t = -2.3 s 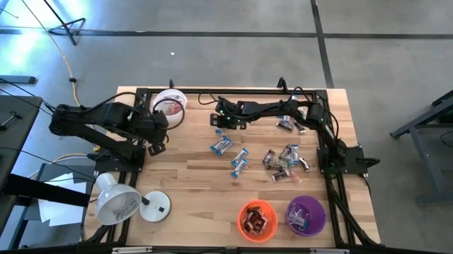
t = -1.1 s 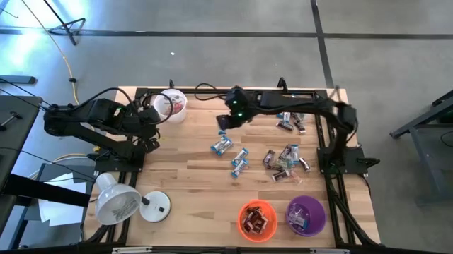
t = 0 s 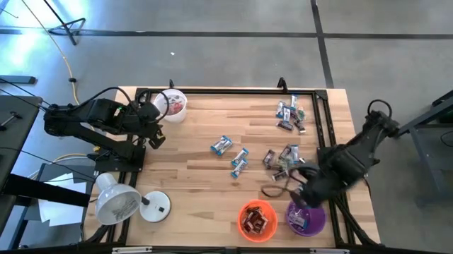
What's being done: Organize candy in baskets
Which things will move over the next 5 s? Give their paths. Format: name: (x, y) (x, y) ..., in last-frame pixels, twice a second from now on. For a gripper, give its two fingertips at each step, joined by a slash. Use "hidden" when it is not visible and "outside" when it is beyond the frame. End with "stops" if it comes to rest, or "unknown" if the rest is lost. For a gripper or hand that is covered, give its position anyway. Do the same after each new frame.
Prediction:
blue and white candy bar: (298, 196) (304, 213) stops
blue and white candy bar: (224, 147) (224, 147) (224, 147) (224, 147) (224, 147) hidden hidden (232, 147) (235, 152) (239, 158) (278, 212)
robot's left gripper: (159, 122)/(161, 125) (159, 123)/(161, 127) (159, 123)/(161, 126) (156, 123)/(158, 126) (154, 120)/(157, 123) (148, 117)/(151, 120) (146, 115)/(148, 119) (145, 113)/(147, 116) (145, 113)/(147, 116) (145, 113)/(147, 116) (145, 108)/(148, 111)
robot's right gripper: (310, 198)/(310, 198) (319, 215)/(324, 212) (289, 184)/(295, 177) (237, 137)/(243, 133) (221, 143)/(228, 144) (220, 148)/(228, 149) (223, 145)/(230, 147) (229, 147)/(231, 147) (228, 147)/(228, 147) (232, 158)/(232, 158) (273, 212)/(273, 212)

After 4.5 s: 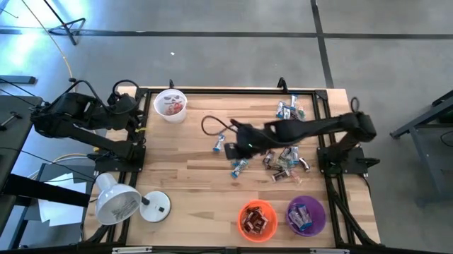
blue and white candy bar: (239, 158) (278, 212) hidden hidden (305, 209) stops
robot's left gripper: (145, 113)/(147, 116) (145, 108)/(148, 111) (148, 107)/(151, 110) (154, 111)/(157, 114) (149, 108)/(152, 111) (145, 108)/(148, 111) (142, 108)/(145, 111) (138, 108)/(141, 112) (129, 105)/(132, 109) stops
robot's right gripper: (232, 158)/(232, 158) (273, 212)/(273, 212) (309, 216)/(310, 216) (306, 219)/(315, 216) (270, 171)/(278, 168) (227, 139)/(234, 137) (215, 143)/(222, 145) (215, 145)/(221, 149) (219, 142)/(222, 144) (217, 143)/(217, 143) (209, 145)/(209, 145)

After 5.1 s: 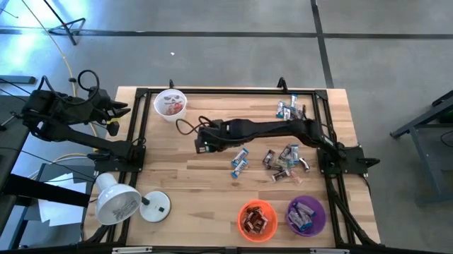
robot's left gripper: (128, 105)/(131, 109) (128, 106)/(131, 109) (130, 105)/(132, 107) (134, 105)/(137, 108) (139, 109)/(142, 112) (139, 110)/(142, 113) (139, 112)/(141, 115) (135, 111)/(137, 115) (128, 109)/(130, 113) stops
robot's right gripper: (212, 147)/(212, 147) (249, 179)/(249, 179) (276, 222)/(276, 222) (305, 219)/(305, 219) (305, 215)/(308, 214) (297, 220)/(306, 218) (260, 164)/(266, 166) (243, 162)/(249, 165) (240, 170)/(245, 174) (233, 165)/(239, 169) (227, 168)/(232, 172)

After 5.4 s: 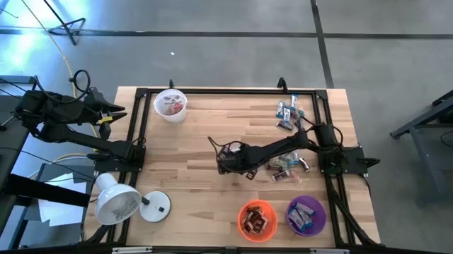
blue and white candy bar: hidden (231, 162) (232, 163) (236, 167) (239, 170) hidden hidden hidden (302, 213) stops
robot's left gripper: (126, 109)/(127, 113) (126, 109)/(127, 113) (126, 109)/(127, 113) (126, 109)/(127, 113) (126, 109)/(127, 113) (124, 105)/(127, 108) (123, 102)/(126, 104) (123, 102)/(126, 104) (124, 104)/(126, 106) (125, 109)/(127, 112) (126, 113)/(128, 116)
robot's right gripper: (229, 161)/(235, 164) (233, 158)/(238, 162) (236, 162)/(238, 163) (237, 165)/(237, 165) (238, 168)/(238, 168) (270, 189)/(270, 189) (312, 210)/(312, 210) (308, 212)/(316, 211) (269, 171)/(276, 171) (246, 155)/(252, 154) (239, 154)/(242, 149)

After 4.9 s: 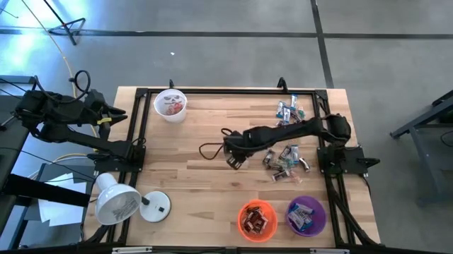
blue and white candy bar: hidden (235, 150) (233, 151) (229, 154) (228, 153) (229, 153) (233, 154) (247, 156) hidden (304, 212) (302, 214)
robot's left gripper: (126, 113)/(128, 116) (126, 110)/(128, 113) (124, 104)/(126, 107) stops
robot's right gripper: (238, 155)/(242, 150) (238, 150)/(239, 144) (237, 155)/(238, 149) (237, 159)/(238, 155) (237, 157)/(237, 157) (238, 156)/(238, 156) (243, 156)/(243, 156) (259, 160)/(259, 160) (280, 195)/(280, 195) (318, 227)/(318, 227) (318, 222)/(322, 221)

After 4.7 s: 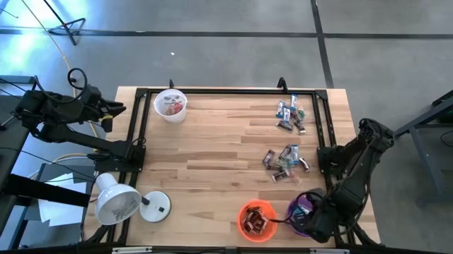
robot's left gripper: (124, 105)/(127, 107) (124, 105)/(126, 107) (121, 97)/(124, 99) (119, 93)/(122, 95) (119, 94)/(121, 97) (118, 94)/(121, 96) (116, 90)/(119, 92) (116, 90)/(119, 92) (118, 93)/(120, 95) (119, 96)/(122, 98) (119, 96)/(122, 98)
robot's right gripper: (319, 225)/(319, 225) (319, 215)/(326, 211) (296, 176)/(304, 176) (290, 159)/(297, 160) (292, 157)/(299, 157) (290, 157)/(296, 157) (288, 155)/(294, 156) (293, 155)/(295, 156) (289, 152)/(289, 152) (273, 153)/(274, 153) (294, 219)/(295, 220)

